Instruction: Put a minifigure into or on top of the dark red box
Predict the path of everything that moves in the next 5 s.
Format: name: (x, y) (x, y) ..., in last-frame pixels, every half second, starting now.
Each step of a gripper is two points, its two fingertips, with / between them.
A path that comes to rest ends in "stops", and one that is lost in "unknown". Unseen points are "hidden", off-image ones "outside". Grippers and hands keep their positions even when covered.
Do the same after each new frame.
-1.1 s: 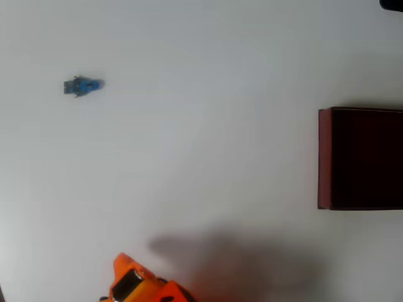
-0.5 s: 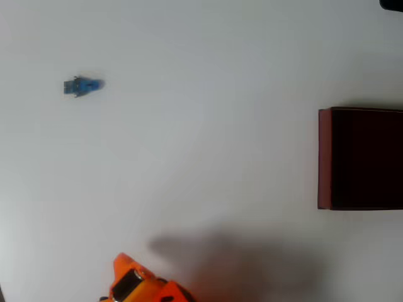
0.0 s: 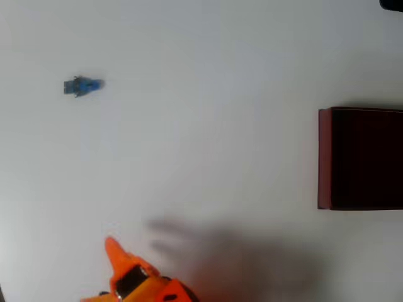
gripper: (127, 254)/(113, 243) (100, 230)/(91, 207) (68, 185)/(62, 155) (79, 143)/(78, 111) (76, 112)/(73, 80) (75, 99)/(73, 67) (84, 102)/(83, 75) (92, 99)/(91, 76) (86, 99)/(86, 92) (94, 98)/(93, 92) (266, 159)/(268, 152)

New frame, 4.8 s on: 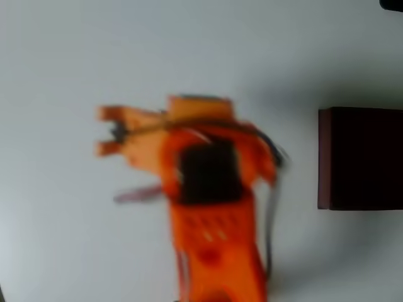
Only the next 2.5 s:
gripper: (188, 125)/(188, 118) (361, 179)/(365, 174) (399, 174)/outside (334, 155)/(343, 137) (167, 207)/(167, 207) (138, 245)/(138, 245)

